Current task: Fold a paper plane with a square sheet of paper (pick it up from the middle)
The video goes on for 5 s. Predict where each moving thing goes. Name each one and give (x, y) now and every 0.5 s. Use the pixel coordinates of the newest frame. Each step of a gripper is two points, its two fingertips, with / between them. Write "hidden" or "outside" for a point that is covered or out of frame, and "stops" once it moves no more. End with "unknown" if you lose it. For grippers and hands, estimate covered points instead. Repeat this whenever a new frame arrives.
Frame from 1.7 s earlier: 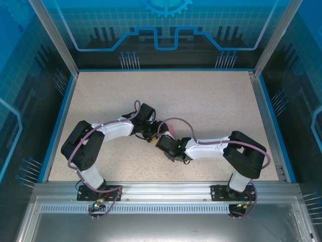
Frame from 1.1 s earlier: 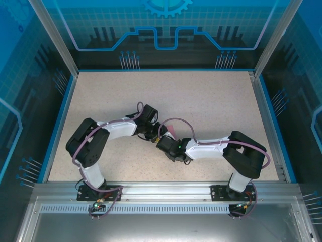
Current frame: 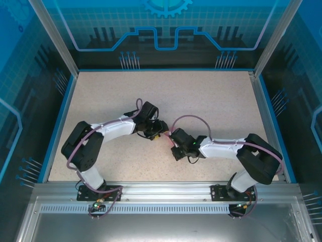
robot's left gripper: (160, 136)/(167, 132) (157, 133)/(163, 129) (169, 135)/(172, 133) (173, 138)/(177, 136) (173, 139)/(177, 137) (173, 139)/(177, 137) (173, 139)/(177, 137) (172, 138)/(177, 136) (172, 138)/(177, 136) (171, 136)/(176, 133) (171, 135)/(176, 132)

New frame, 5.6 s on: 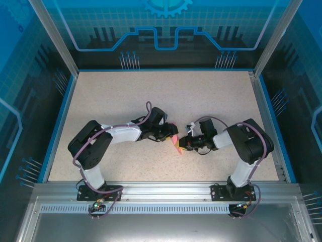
robot's right gripper: (177, 146)/(177, 146) (177, 146)/(177, 146) (177, 146)/(177, 146) (178, 145)/(179, 146) (179, 145)/(180, 146) (179, 145)/(180, 146) (179, 143)/(184, 143) (179, 144)/(183, 144) (181, 144)/(183, 144) (181, 144)/(183, 144) (182, 138)/(184, 138)

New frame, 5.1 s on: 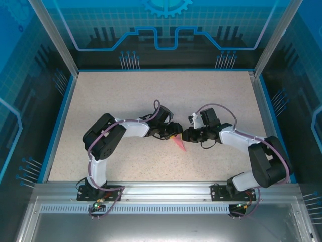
robot's right gripper: (181, 138)/(182, 138) (178, 142)/(179, 142) (180, 145)/(180, 145) (180, 145)/(181, 146) (178, 143)/(179, 143) (180, 145)/(181, 146) (180, 145)/(181, 145) (181, 149)/(182, 149) (182, 149)/(184, 150) (184, 152)/(186, 152) (180, 148)/(182, 149)

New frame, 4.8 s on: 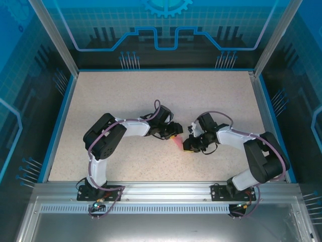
robot's left gripper: (176, 136)/(182, 133) (176, 136)/(182, 133) (176, 136)/(182, 133) (176, 136)/(182, 133) (176, 136)/(182, 134) (176, 136)/(182, 134) (176, 136)/(182, 134) (176, 135)/(182, 132) (178, 135)/(183, 133) (174, 134)/(179, 132) (167, 128)/(171, 126)
robot's right gripper: (183, 149)/(184, 150) (184, 150)/(186, 151) (180, 146)/(181, 146) (181, 150)/(183, 151) (184, 153)/(185, 153) (185, 151)/(187, 152) (177, 144)/(179, 145) (179, 146)/(180, 146) stops

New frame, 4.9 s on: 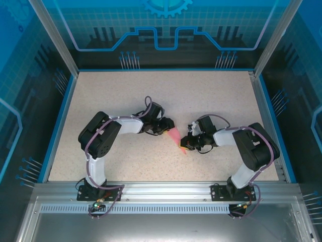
robot's left gripper: (168, 130)/(173, 127) (161, 124)/(166, 122) (169, 121)/(174, 118) (171, 131)/(176, 129) stops
robot's right gripper: (180, 146)/(180, 146) (180, 146)/(180, 146) (180, 146)/(180, 146) (179, 146)/(179, 146) (174, 139)/(175, 140) (173, 142)/(174, 142) (177, 146)/(178, 147) (181, 151)/(183, 152) (185, 156)/(187, 157) (176, 145)/(178, 146) (179, 151)/(181, 151)

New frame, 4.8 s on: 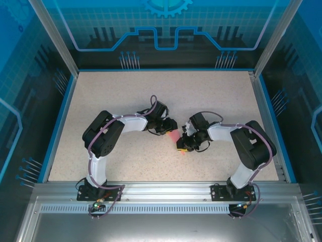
robot's left gripper: (171, 131)/(176, 129) (171, 131)/(176, 129) (171, 131)/(176, 129) (171, 131)/(176, 129) (170, 130)/(176, 128) (175, 131)/(180, 129) (166, 127)/(171, 125) (160, 121)/(167, 119) (165, 126)/(175, 125) (172, 133)/(183, 132) (170, 136)/(181, 136)
robot's right gripper: (177, 149)/(179, 150) (182, 155)/(185, 156) (181, 147)/(184, 148) (175, 143)/(178, 144) (177, 145)/(178, 146) (177, 145)/(178, 145) (177, 145)/(178, 145) (178, 143)/(180, 144) (195, 134)/(204, 138) (196, 137)/(205, 141) (195, 139)/(204, 143)

